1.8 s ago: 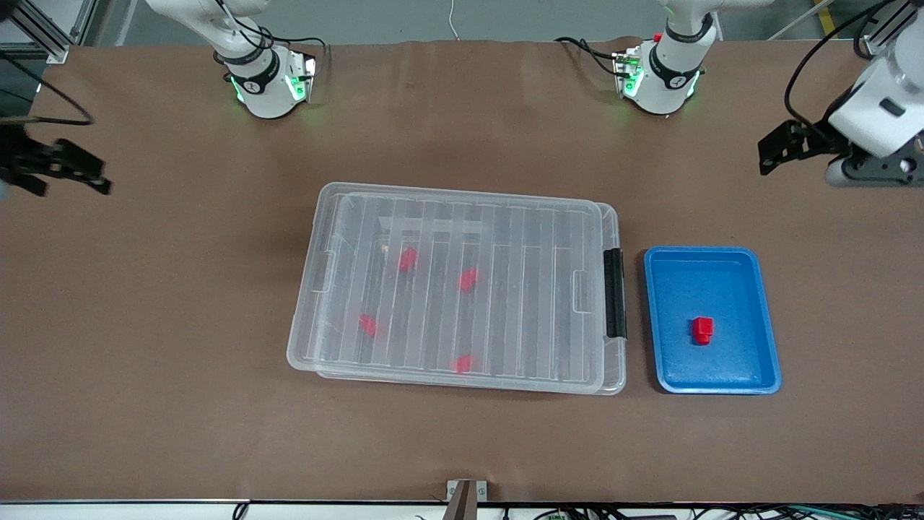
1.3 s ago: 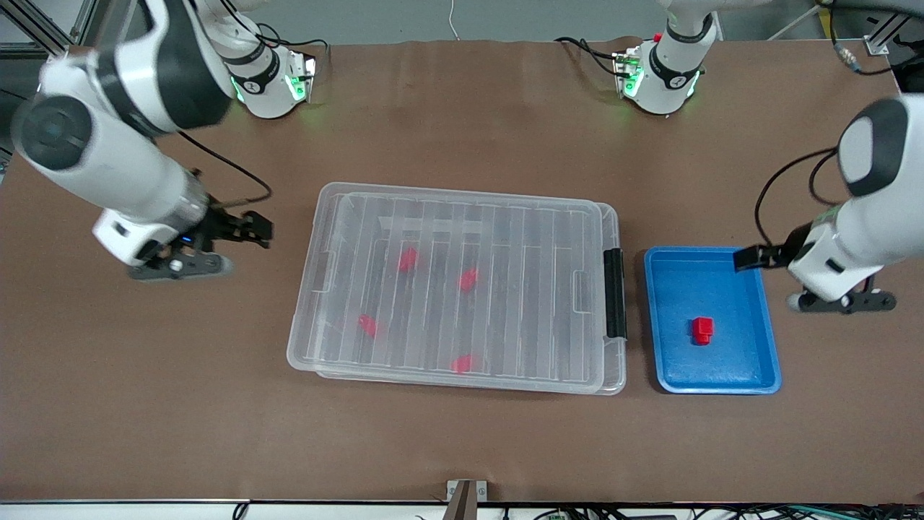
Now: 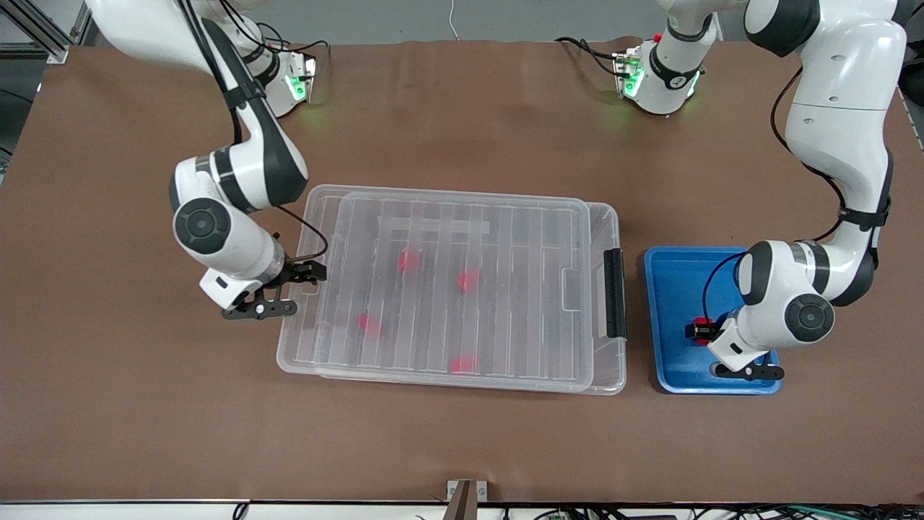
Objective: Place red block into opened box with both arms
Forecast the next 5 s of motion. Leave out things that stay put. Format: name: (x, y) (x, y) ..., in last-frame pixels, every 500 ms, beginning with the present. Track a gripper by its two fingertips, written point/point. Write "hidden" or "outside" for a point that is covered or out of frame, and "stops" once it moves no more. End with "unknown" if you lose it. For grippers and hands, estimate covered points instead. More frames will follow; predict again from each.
clear plastic box lid: (443, 286) (408, 286) (383, 286) (376, 285) (369, 285) stops
red block: (702, 331) (708, 333) (703, 329) (678, 315) (653, 302) (625, 295) hidden hidden hidden hidden hidden
robot's left gripper: (692, 334)/(725, 335) (697, 335)/(712, 335) (718, 337)/(734, 336) (726, 327)/(744, 327) (669, 309)/(687, 307) (599, 300)/(616, 298) (564, 302)/(581, 300) (539, 297)/(554, 296) (533, 293)/(548, 293) (536, 296)/(554, 297) (534, 301)/(575, 301)
robot's right gripper: (271, 284)/(314, 280) (228, 292)/(272, 286) (197, 292)/(240, 285) (187, 293)/(231, 285) (176, 295)/(221, 287) (102, 260)/(157, 261) (26, 174)/(87, 179) (2, 167)/(60, 179) outside/(58, 187) outside/(53, 187) outside/(46, 189)

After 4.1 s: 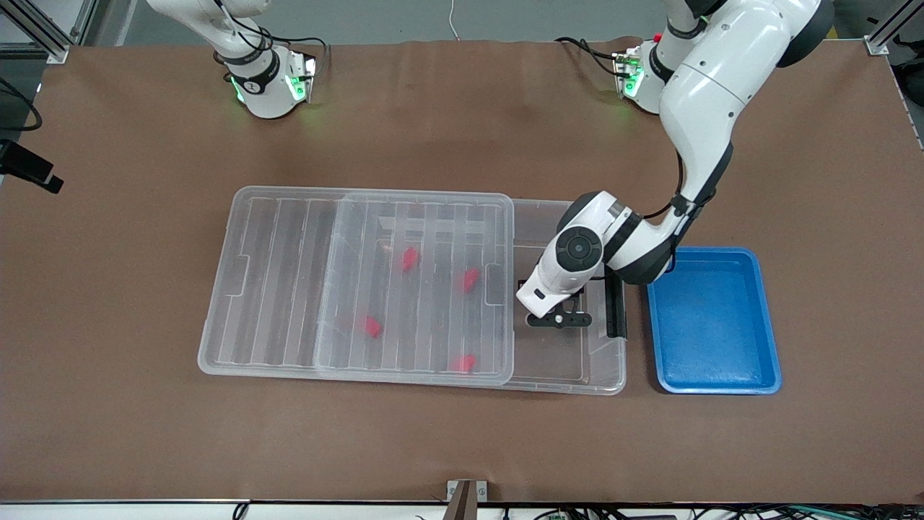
clear plastic box lid: (365, 285) (365, 285) (365, 285) (365, 285) (365, 285) (365, 285) (365, 285) (366, 285) (389, 285) (424, 286) (439, 286)
robot's left gripper: (536, 294)/(551, 294) (534, 298)/(557, 298) (537, 301)/(579, 302) (568, 297)/(619, 298) (655, 290)/(711, 287) (708, 255)/(772, 251) (773, 197)/(840, 195) (765, 148)/(830, 147) stops
robot's right gripper: outside/(57, 187) outside/(50, 188) outside/(48, 189) outside/(50, 189) outside/(51, 189) (43, 205)/(91, 206) (141, 269)/(145, 268) (211, 280)/(211, 280) (241, 278)/(241, 277) (276, 273)/(277, 272) (290, 272)/(290, 272)

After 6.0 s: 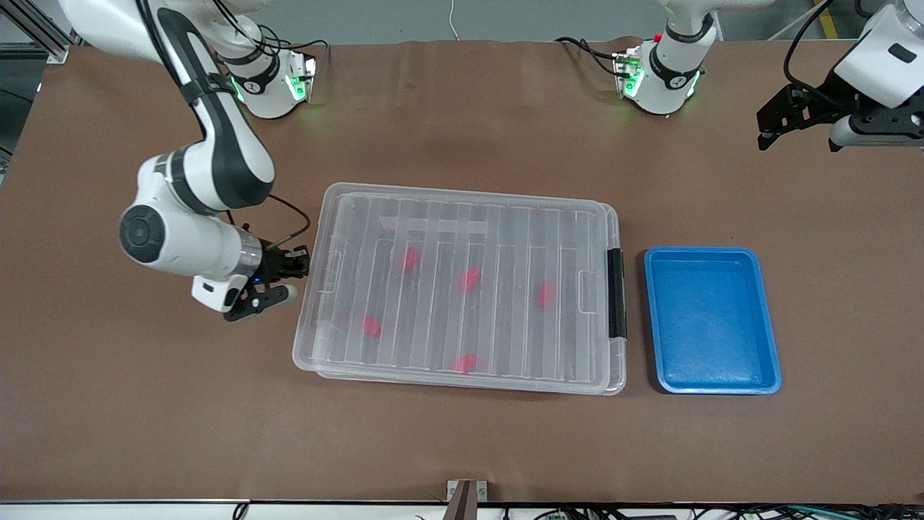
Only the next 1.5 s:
robot's right gripper: (301, 272)/(306, 270) (165, 253)/(206, 252) (43, 171)/(98, 181) (11, 158)/(70, 167)

